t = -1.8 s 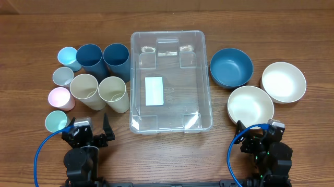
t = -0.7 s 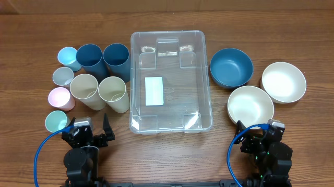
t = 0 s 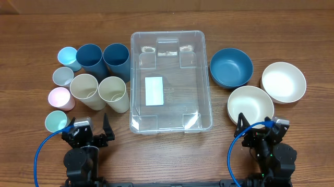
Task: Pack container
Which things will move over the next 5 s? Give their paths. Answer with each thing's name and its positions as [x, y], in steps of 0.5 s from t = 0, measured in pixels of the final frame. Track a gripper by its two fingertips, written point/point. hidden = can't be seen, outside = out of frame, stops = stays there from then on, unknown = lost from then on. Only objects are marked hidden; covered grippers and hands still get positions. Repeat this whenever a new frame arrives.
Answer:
white bowl: [283, 83] [283, 83] [283, 83] [283, 83] [283, 83] [283, 83] [283, 83] [287, 77] [296, 63] [216, 48] [168, 57]
robot's left gripper: [76, 119]/[104, 114] [82, 117]/[109, 114] stops
robot's right gripper: [241, 114]/[265, 118] [232, 113]/[255, 113] [240, 91]/[263, 94] [245, 50]/[267, 60] [279, 63]/[296, 82] [297, 83]/[308, 105] [295, 91]/[300, 102] [297, 97]/[297, 97] [303, 82]/[303, 82] [232, 50]/[232, 50] [190, 58]/[190, 58]

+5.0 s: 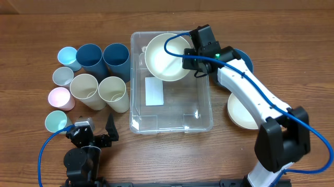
white bowl: [168, 57] [169, 62] [169, 68] [168, 78] stops
white bowl: [250, 108] [250, 108] [250, 108] [250, 108] [250, 108] [250, 108] [250, 108] [232, 92] [214, 76] [193, 66] [171, 67]
robot's right gripper: [190, 58]/[190, 58] [189, 54]/[190, 54] [182, 53]/[196, 54] [208, 46]/[229, 48] [249, 72]/[268, 84] [264, 107]/[276, 125] [261, 125]/[262, 126] [268, 124]/[268, 124] [251, 98]/[251, 98] [202, 69]/[202, 69] [191, 69]/[191, 69]

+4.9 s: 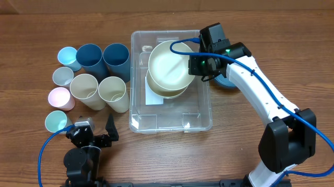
white bowl: [172, 66] [169, 72] [167, 76] [167, 76] [167, 76] [167, 76] [167, 76] [167, 76] [167, 76] [167, 76] [167, 74]
blue bowl: [231, 68] [231, 68] [231, 68] [233, 67] [234, 67] [220, 66] [188, 65] [165, 67] [167, 74] stops
robot's right gripper: [191, 69]/[191, 69] [182, 74]/[192, 74] [232, 39]/[247, 45] [250, 70]/[262, 80] [247, 79]/[251, 83] [251, 80]/[251, 80] [224, 47]/[224, 47] [187, 72]/[187, 72] [185, 78]/[192, 79] [172, 95]/[172, 95] [171, 97]/[171, 97]

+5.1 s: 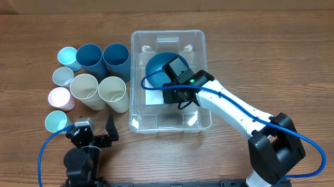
white bowl: [167, 75] [166, 68] stops
white bowl: [167, 73] [166, 67] stops
blue bowl: [167, 72] [166, 65] [165, 62] stops
robot's left gripper: [83, 117]/[110, 114] [83, 117]/[110, 114] [83, 117]/[110, 114] [83, 117]/[110, 114] [87, 118]/[113, 115] [44, 107]/[78, 95] [13, 52]/[49, 38] outside/[31, 37] [29, 65]/[49, 50] [44, 59]/[63, 50] [52, 63]/[66, 58]
robot's right gripper: [171, 94]/[171, 94] [168, 83]/[174, 82] [206, 49]/[228, 51] [297, 48]/[319, 73] [289, 56]/[308, 79] stops

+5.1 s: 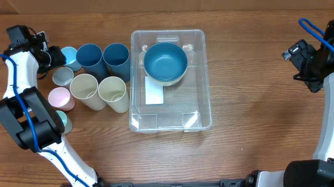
small light blue cup: [70, 58] [70, 58] [70, 58] [70, 56] [61, 40] [111, 32] [179, 64] [190, 85] stops
robot's left gripper: [53, 63]/[65, 58] [55, 60]/[62, 57] [57, 59]/[63, 57] [61, 57]/[61, 57] [48, 42]/[48, 42] [91, 21]/[91, 21] [168, 58]/[168, 58] [182, 76]/[182, 76] [184, 74]/[188, 76] [163, 53]/[179, 59] [43, 48]/[68, 41]

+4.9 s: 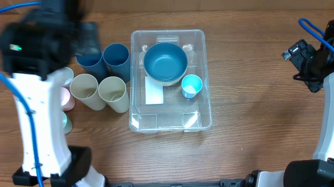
small grey cup: [64, 78] [64, 78] [64, 78] [64, 78] [60, 72] [93, 52] [169, 63] [190, 78] [192, 84] stops
robot's left gripper: [63, 43]/[88, 39] [36, 71]/[49, 62] [46, 78]/[60, 69] [54, 83]/[60, 79] [54, 80]/[54, 80] [64, 42]/[64, 42] [168, 59]/[168, 59] [183, 73]/[183, 73] [161, 65]/[176, 73] [56, 56]/[78, 52] [27, 101]/[42, 87]

